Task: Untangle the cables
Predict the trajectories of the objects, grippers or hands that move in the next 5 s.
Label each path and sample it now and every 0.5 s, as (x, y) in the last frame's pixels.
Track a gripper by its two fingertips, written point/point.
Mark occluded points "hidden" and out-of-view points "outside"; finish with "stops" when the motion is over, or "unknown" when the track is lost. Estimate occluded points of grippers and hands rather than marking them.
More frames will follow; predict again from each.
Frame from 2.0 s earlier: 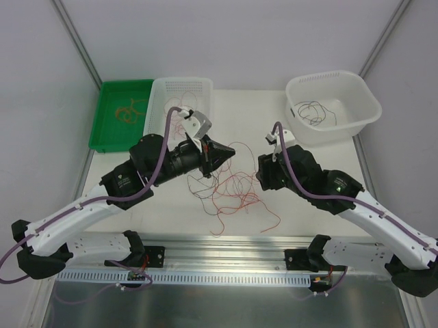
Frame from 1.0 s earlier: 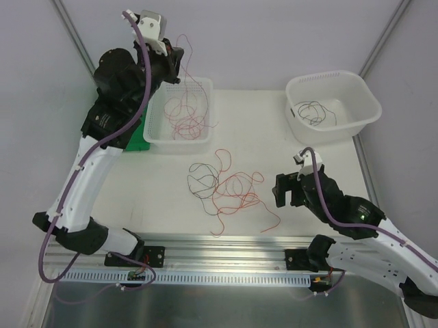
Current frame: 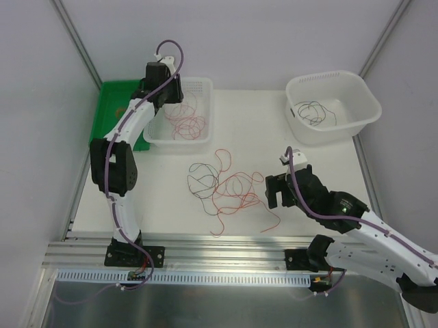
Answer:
black cable: (203, 184) (203, 184) (203, 184) (203, 184) (203, 184) (204, 184) (206, 183) (194, 183) (190, 180) (189, 183) (187, 188)
thin pink cable: (238, 193) (238, 193) (238, 193) (238, 193) (238, 193) (239, 192) (254, 174) (309, 186) (311, 203) (315, 201) (318, 199)
orange-red cable: (242, 202) (242, 202) (242, 202) (242, 202) (242, 202) (243, 201) (246, 188) (293, 195) (289, 205) (291, 204) (293, 202)
orange-red cable: (230, 184) (230, 184) (230, 184) (230, 184) (230, 184) (231, 184) (237, 174) (269, 187) (269, 195) (269, 198) (268, 202)
robot's left gripper: (178, 95)/(183, 95) (167, 112)/(189, 109) (188, 182)/(208, 182) (187, 194)/(205, 193) (194, 201)/(205, 201) (198, 205)/(198, 205) (193, 207)/(193, 207) (174, 196)/(174, 195) (174, 186)/(174, 186) (177, 191)/(179, 191) (168, 196)/(189, 193)
robot's right gripper: (267, 192)/(291, 184) (261, 195)/(285, 187) (250, 195)/(265, 190) (232, 188)/(241, 186) (225, 185)/(232, 184) (230, 185)/(230, 185) (274, 126)/(274, 126) (322, 123)/(322, 123) (279, 174)/(280, 174) (232, 197)/(249, 190) (198, 191)/(214, 180)

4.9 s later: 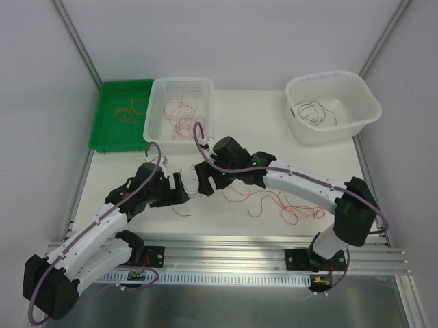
black cable: (188, 188) (186, 189) (186, 189) (190, 191) (206, 173) (276, 105) (320, 107) (326, 113) stops
thin pink cable: (318, 199) (318, 199) (318, 199) (318, 199) (318, 199) (318, 199) (318, 199) (318, 199) (318, 199) (317, 199) (303, 205)
orange-red cable: (293, 202) (293, 202) (293, 202) (293, 202) (293, 202) (293, 202) (293, 202) (293, 202) (293, 202) (293, 202) (284, 205)
orange-red cable: (268, 202) (268, 202) (268, 202) (268, 202) (268, 202) (268, 202) (268, 202) (268, 202) (268, 202) (268, 202) (259, 204)
robot's left gripper: (169, 199)/(188, 197) (137, 176)/(162, 172) (128, 179)/(154, 175) (128, 178)/(154, 175) (128, 178)/(154, 175) (128, 178)/(154, 175) (128, 178)/(155, 175) (132, 178)/(158, 175) (139, 179)/(164, 178) stops
robot's right gripper: (200, 191)/(216, 181) (192, 195)/(208, 186) (193, 190)/(204, 183) (201, 185)/(201, 185) (212, 159)/(212, 159) (297, 81)/(297, 81) (340, 73)/(340, 73) (327, 86)/(347, 92) (307, 141)/(328, 150) (297, 203)/(313, 216) (293, 203)/(297, 205)

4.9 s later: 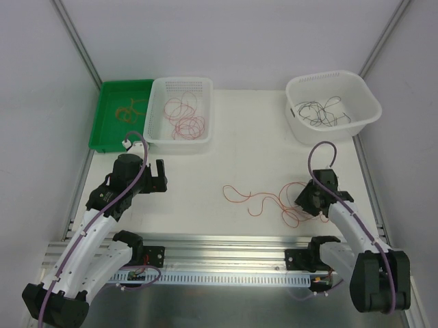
thin pink cable: (314, 204) (257, 210) (230, 209) (227, 206) (227, 206) (228, 207) (237, 201) (265, 190) (286, 185) (261, 195) (252, 198)
orange-red cable: (293, 204) (244, 212) (220, 215) (216, 215) (216, 215) (217, 215) (230, 208) (259, 195) (282, 187) (267, 194) (260, 194)
orange-red cable: (269, 203) (219, 210) (195, 213) (192, 213) (192, 213) (195, 213) (203, 210) (222, 201) (239, 193) (233, 199) (231, 202)
robot's left gripper: (141, 179)/(166, 179) (141, 179)/(166, 179) (144, 179)/(169, 180) (178, 194)/(199, 196) (190, 199)/(209, 200) (200, 202)/(205, 202) (204, 198)/(204, 198) (203, 196)/(203, 196) (194, 200)/(195, 200) (191, 190)/(209, 193) (207, 194)/(226, 198)
robot's right gripper: (296, 203)/(303, 208) (245, 200)/(245, 200) (210, 204)/(220, 199) (233, 197)/(242, 193) (233, 202)/(240, 199) (235, 204)/(238, 203) (245, 199)/(245, 199) (311, 156)/(311, 156) (290, 171)/(290, 171) (253, 185)/(260, 182) (268, 186)/(281, 183)

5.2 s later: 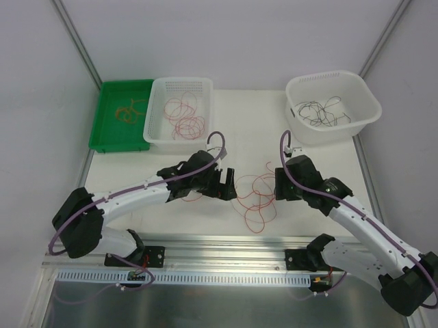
thin pink cable: (253, 198) (253, 198) (244, 194) (232, 183) (216, 166) (202, 135) (187, 105) (175, 82) (179, 102) (182, 119) (182, 119)
robot's left gripper: (217, 189)/(236, 195) (238, 173)/(251, 184) (239, 177)/(240, 177) (225, 163)/(225, 163) (187, 121)/(187, 121) (165, 91)/(166, 92) (162, 47)/(164, 47) (161, 51)/(162, 51) (165, 104)/(178, 101) (180, 117)/(202, 117) (214, 180)/(234, 186)
robot's right gripper: (275, 191)/(289, 190) (274, 194)/(298, 195) (269, 193)/(292, 196) (264, 189)/(280, 192) (276, 192)/(278, 192) (276, 192)/(289, 195) (278, 191)/(301, 194) (281, 194)/(305, 196) (281, 195)/(305, 197) (277, 196)/(300, 198) (275, 196)/(297, 198)

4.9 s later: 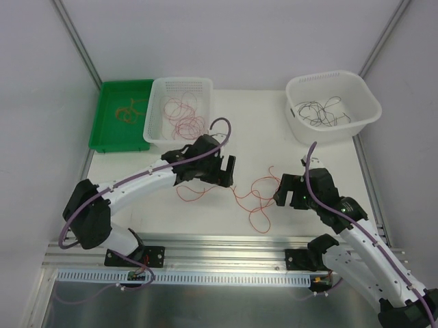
orange-red cable: (262, 193) (262, 193) (262, 193) (260, 189) (255, 172) (250, 175) (244, 175) (229, 175) (220, 177) (217, 181) (216, 182)
orange-red cable: (229, 202) (229, 202) (229, 202) (229, 201) (224, 192) (222, 204) (224, 208) stops
robot's left gripper: (211, 176)/(232, 182) (220, 194)/(237, 199) (221, 193)/(237, 197) (217, 194)/(233, 200) (222, 186)/(239, 195) (236, 176)/(250, 189) (248, 188)/(249, 188) (232, 173)/(232, 173) (219, 162)/(219, 162) (219, 169)/(219, 169) (216, 172)/(216, 172)
robot's right gripper: (275, 196)/(297, 198) (277, 198)/(293, 200) (277, 194)/(282, 196) (275, 191)/(275, 191) (264, 163)/(264, 163) (258, 163)/(258, 163) (256, 165)/(257, 165) (259, 179)/(275, 177) (256, 195)/(271, 194) (239, 182)/(253, 183) (227, 179)/(235, 180)

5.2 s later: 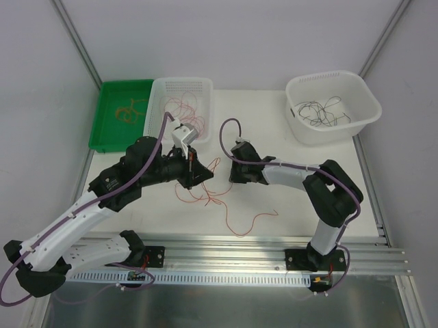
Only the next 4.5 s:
orange-red cable: (215, 183) (209, 172) (197, 157) (181, 141) (143, 120) (119, 106) (118, 110) (118, 119) (126, 124) (128, 125)
robot's left gripper: (213, 173)/(214, 173) (182, 166)/(182, 166) (142, 150)/(143, 150) (115, 111)/(116, 111) (117, 66)/(118, 66) (85, 31)/(87, 30) outside (97, 50)/(97, 50) (108, 99)/(123, 95) (107, 124)/(125, 117)
robot's right gripper: (230, 179)/(231, 179) (274, 154)/(274, 154) (314, 156)/(314, 156) (305, 169)/(307, 170) (273, 175)/(290, 179) (273, 187)/(291, 187) (272, 190)/(291, 191) (272, 192)/(290, 192) (271, 192)/(290, 193) (271, 195)/(289, 195)

